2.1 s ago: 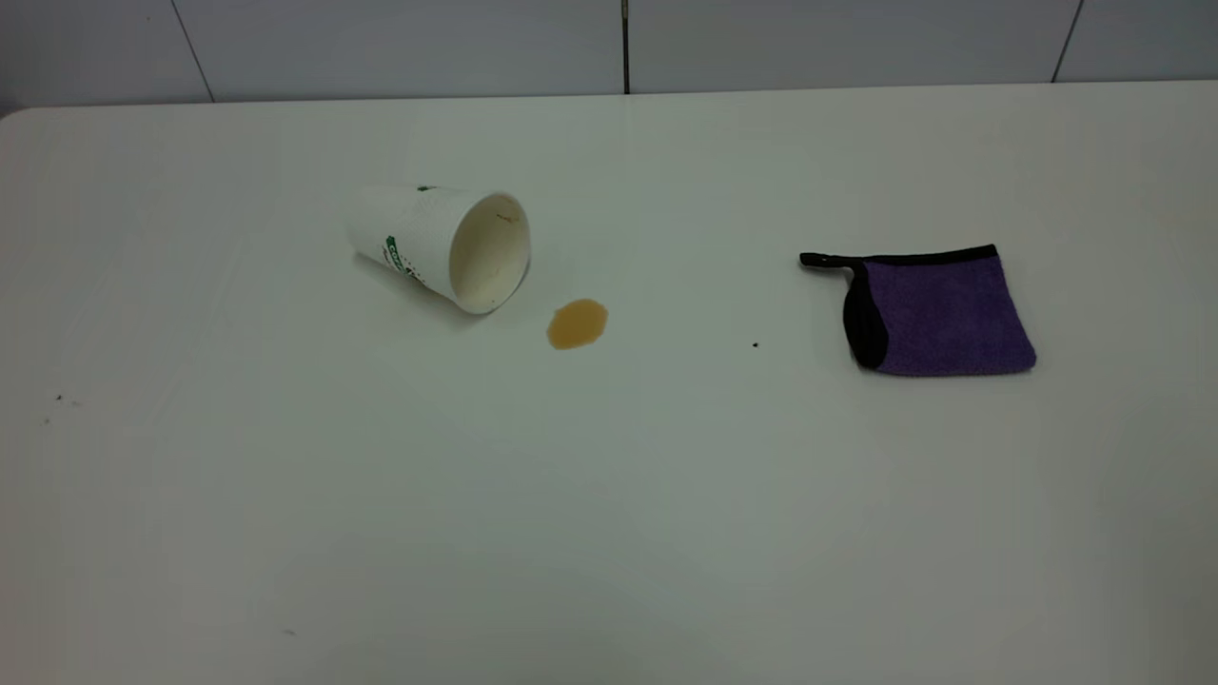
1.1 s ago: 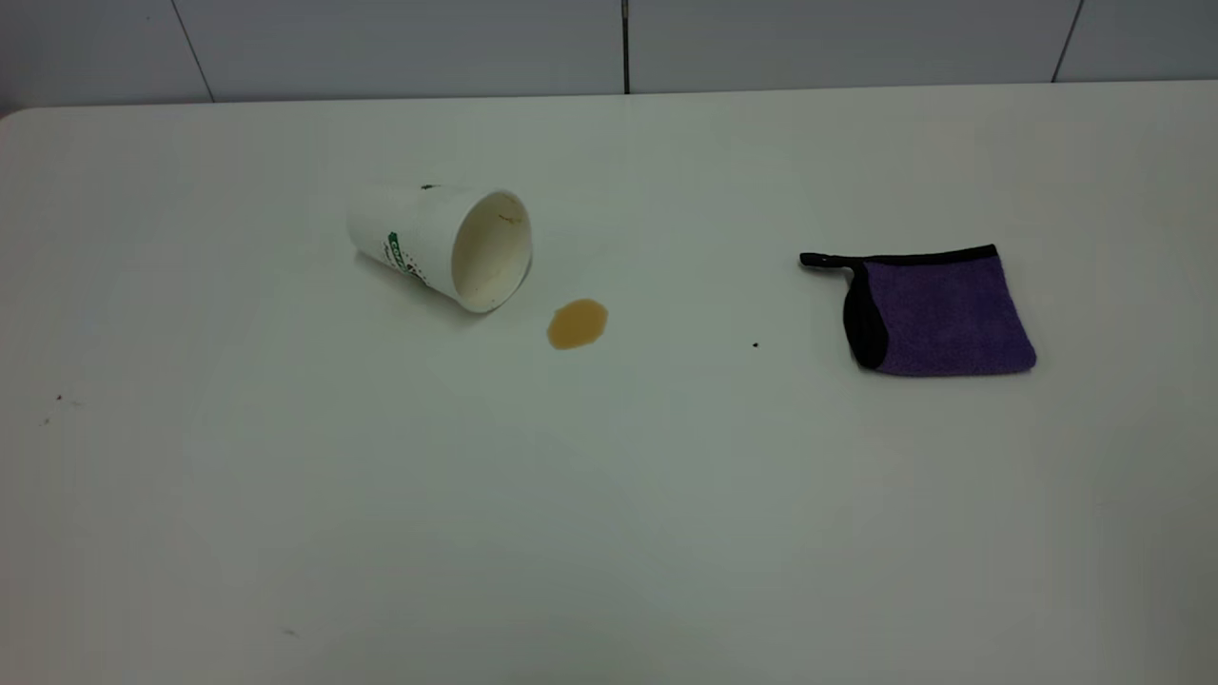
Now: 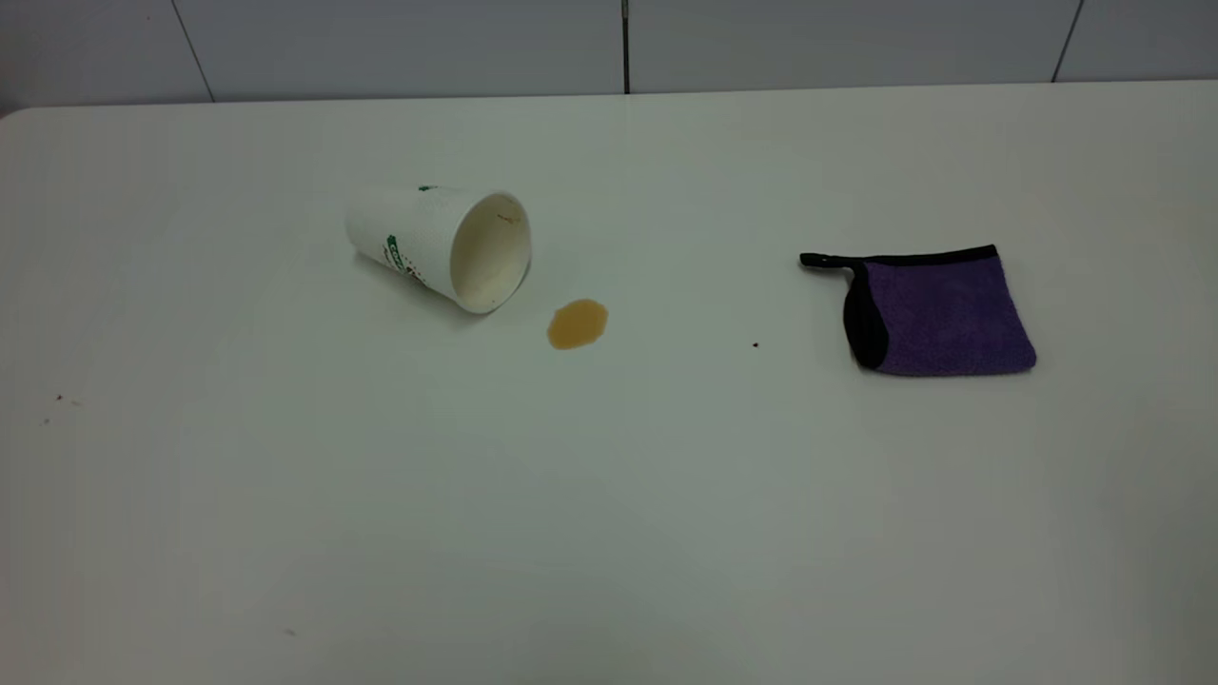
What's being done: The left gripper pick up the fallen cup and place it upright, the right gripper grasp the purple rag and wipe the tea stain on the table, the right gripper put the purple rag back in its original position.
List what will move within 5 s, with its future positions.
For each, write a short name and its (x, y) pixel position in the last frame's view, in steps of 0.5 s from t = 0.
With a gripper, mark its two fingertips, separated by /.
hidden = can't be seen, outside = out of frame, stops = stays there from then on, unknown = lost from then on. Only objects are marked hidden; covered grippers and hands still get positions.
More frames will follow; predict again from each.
white paper cup: (442, 247) (442, 247) (442, 247) (442, 247) (442, 247) (442, 247) (442, 247) (440, 246) (434, 238) (428, 230) (421, 175)
robot's left gripper: outside outside (91, 53)/(167, 70) (403, 74)/(465, 101) (479, 93)/(533, 136) (465, 149)/(513, 191) (465, 176)/(510, 218) (439, 192)/(483, 235) (416, 186)/(459, 228) (403, 199)/(412, 209) (373, 142)/(373, 142)

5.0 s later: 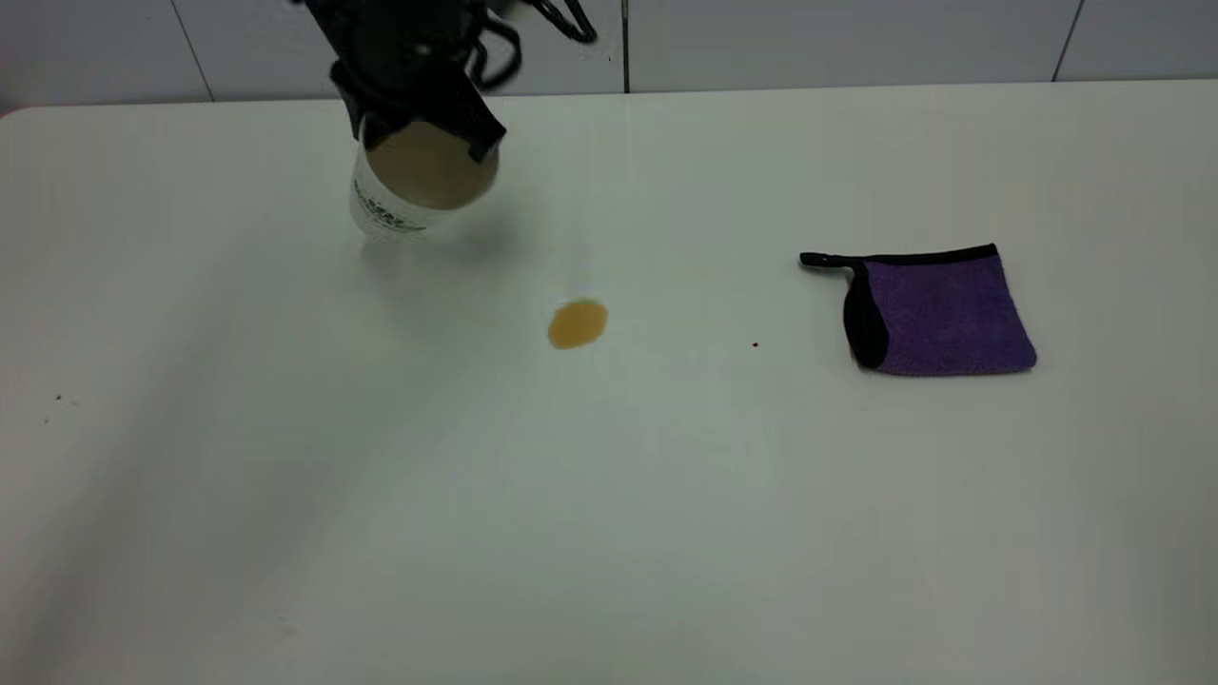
white paper cup: (421, 175) (368, 212) (362, 238) stops
robot's left gripper: (373, 142)/(373, 142) (331, 194)/(331, 194) (325, 221)/(327, 222) (304, 216)/(351, 231) (241, 49)/(301, 66) outside outside outside stops

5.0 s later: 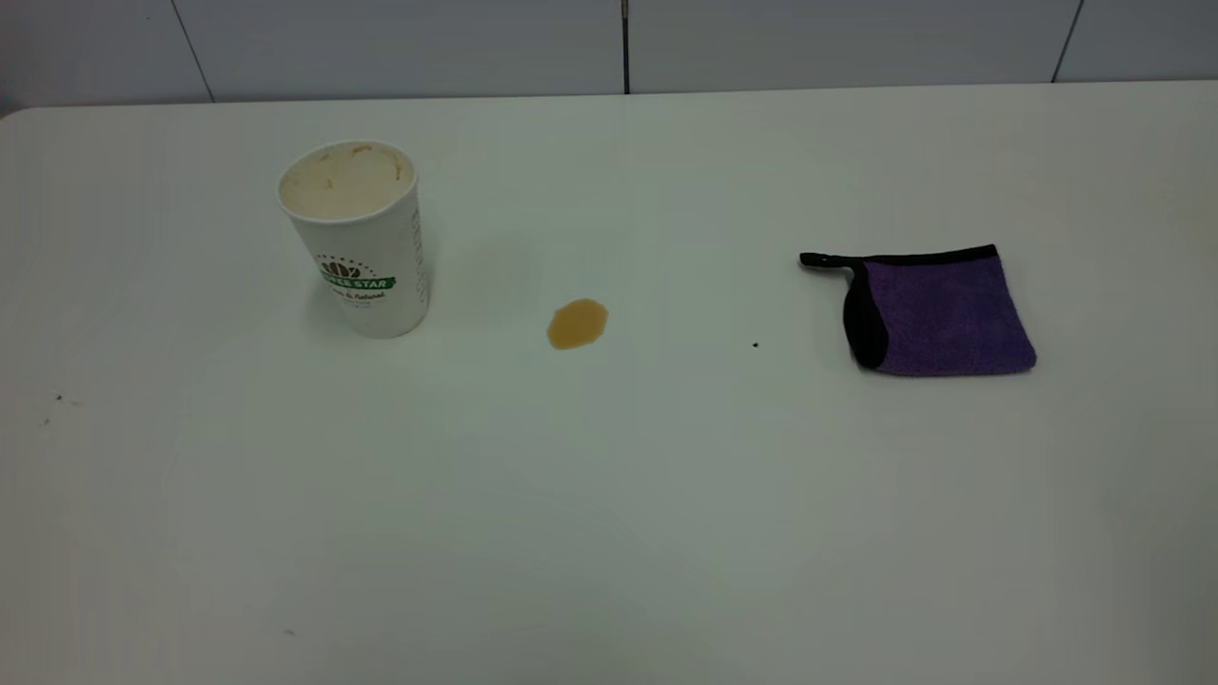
purple rag with black trim: (933, 312) (933, 312) (933, 312) (933, 312) (933, 312) (933, 312) (933, 312) (825, 295) (689, 295) (569, 314) (540, 390)
robot's right gripper: outside outside outside outside (1123, 154)/(1206, 136) (972, 226)/(1038, 207) (936, 297)/(992, 268) (856, 282)/(865, 276) (679, 252)/(683, 249) (550, 297)/(554, 293) (540, 384)/(543, 381)

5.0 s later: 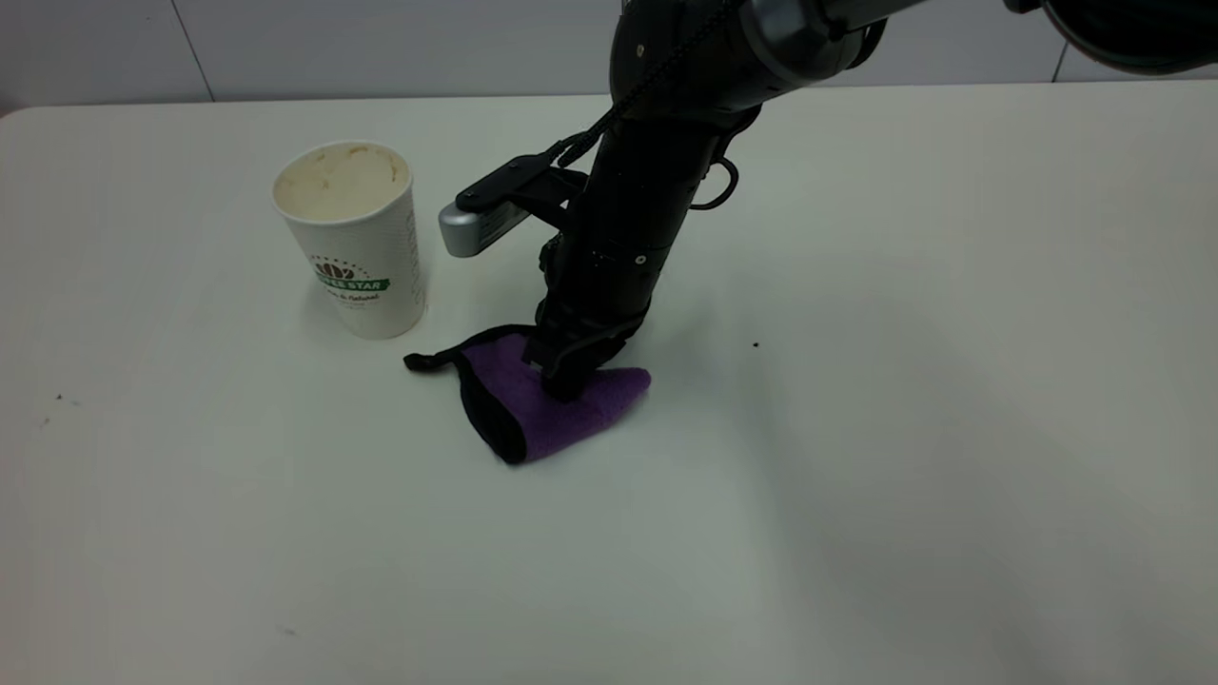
purple rag with black trim: (540, 390) (695, 339) (806, 303) (852, 303) (897, 303) (919, 303) stops
robot's right gripper: (540, 384)/(543, 381) (702, 327)/(706, 324) (892, 282)/(896, 280) (880, 287)/(924, 281) (900, 70)/(965, 71) outside outside outside stops

